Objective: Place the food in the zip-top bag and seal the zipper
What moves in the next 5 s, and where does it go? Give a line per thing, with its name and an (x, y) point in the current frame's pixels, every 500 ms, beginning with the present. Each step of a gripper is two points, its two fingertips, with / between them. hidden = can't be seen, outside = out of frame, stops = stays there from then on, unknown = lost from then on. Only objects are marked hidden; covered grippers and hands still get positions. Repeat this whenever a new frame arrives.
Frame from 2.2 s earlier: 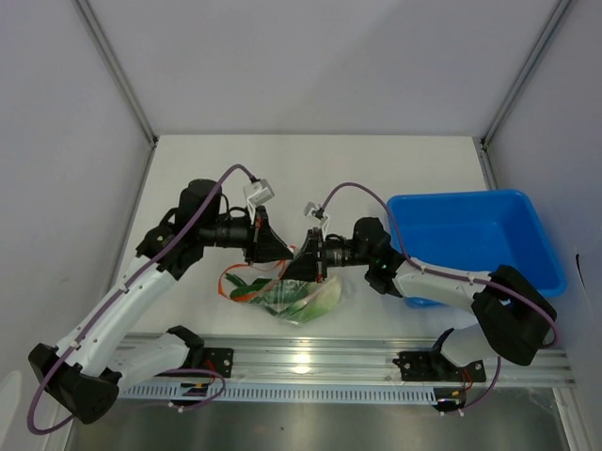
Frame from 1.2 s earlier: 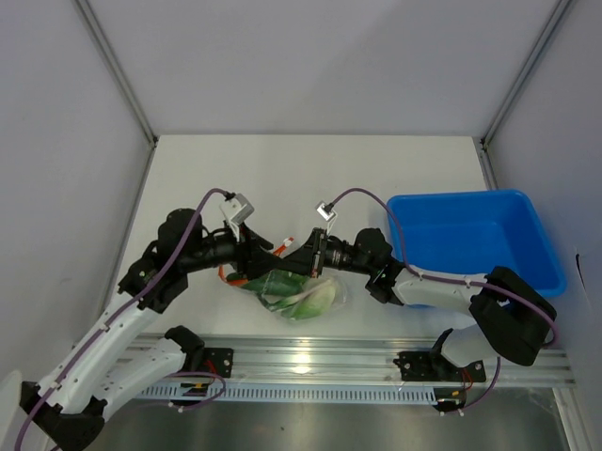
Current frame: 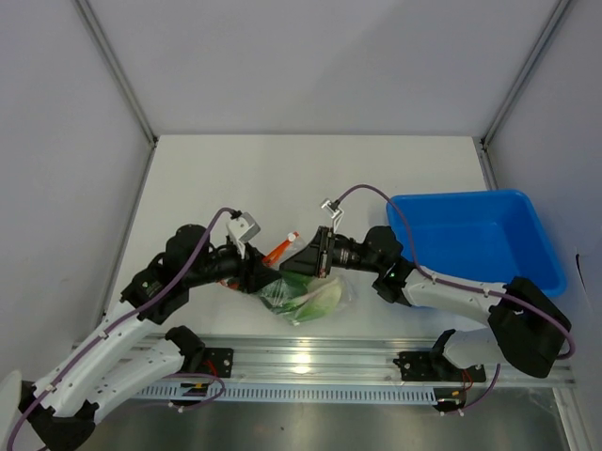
clear zip-top bag with orange zipper and green vegetables: (296, 287) (293, 279) (281, 281) (270, 295) (276, 289) (281, 276) (282, 282) (283, 288) (287, 289) (295, 288) (297, 287)
robot's left gripper: (272, 262)/(281, 273) (271, 269)/(271, 269) (272, 262)/(272, 262) (273, 272)/(273, 272) (280, 271)/(280, 271) (292, 246)/(292, 246) (289, 264)/(289, 264) (288, 269)/(288, 269) (289, 270)/(289, 270) (289, 268)/(289, 268) (293, 239)/(307, 264)
robot's right gripper: (279, 265)/(279, 265) (284, 268)/(284, 268) (289, 275)/(294, 264) (304, 286)/(314, 265) (305, 278)/(314, 254) (310, 280)/(318, 257) (311, 288)/(317, 267) (312, 275)/(315, 246) (298, 276)/(295, 262) (298, 265)/(298, 265) (295, 272)/(295, 272)

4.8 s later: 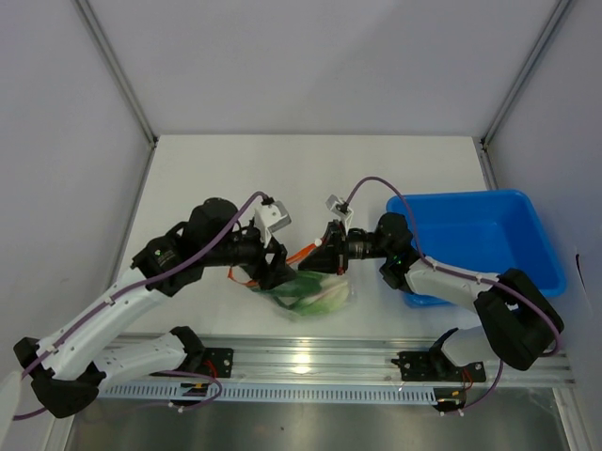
robot's left gripper: (285, 251)/(297, 275) (311, 234)/(317, 243) (319, 246)/(321, 252) (317, 255)/(319, 261) (307, 243)/(311, 250) (310, 242)/(314, 249) (314, 245)/(317, 251) (316, 250)/(316, 250) (314, 251)/(316, 254) (315, 252)/(315, 253) (312, 250)/(312, 250)
robot's right gripper: (297, 266)/(297, 266) (294, 279)/(294, 279) (295, 278)/(295, 278) (296, 276)/(296, 276) (296, 276)/(296, 276) (296, 276)/(296, 276) (296, 276)/(296, 276) (295, 272)/(295, 272) (295, 270)/(295, 270) (294, 270)/(294, 270) (296, 265)/(296, 265)

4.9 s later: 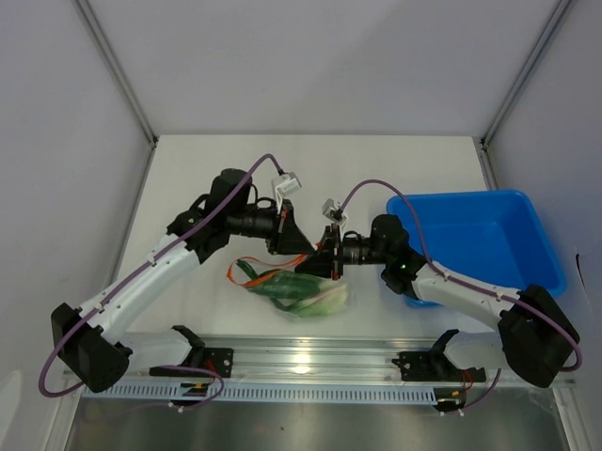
clear zip-top bag with orange zipper and green vegetables: (293, 285) (307, 280) (320, 275) (323, 273) (318, 272) (306, 270) (291, 275) (296, 279) stops
robot's left gripper: (314, 250)/(314, 250) (309, 253)/(309, 253) (303, 257)/(303, 257) (282, 258)/(282, 258) (270, 265)/(270, 265) (274, 261)/(274, 261) (276, 257)/(276, 257) (278, 262)/(278, 262) (277, 265)/(277, 265) (262, 256)/(262, 256) (245, 253)/(245, 253)
robot's right gripper: (295, 268)/(295, 268) (302, 261)/(302, 261) (313, 254)/(313, 254) (324, 243)/(324, 243) (334, 236)/(334, 236) (304, 268)/(313, 249) (308, 226)/(323, 193) (290, 269)/(289, 241) (283, 278)/(282, 274) (287, 263)/(287, 263) (295, 259)/(295, 259)

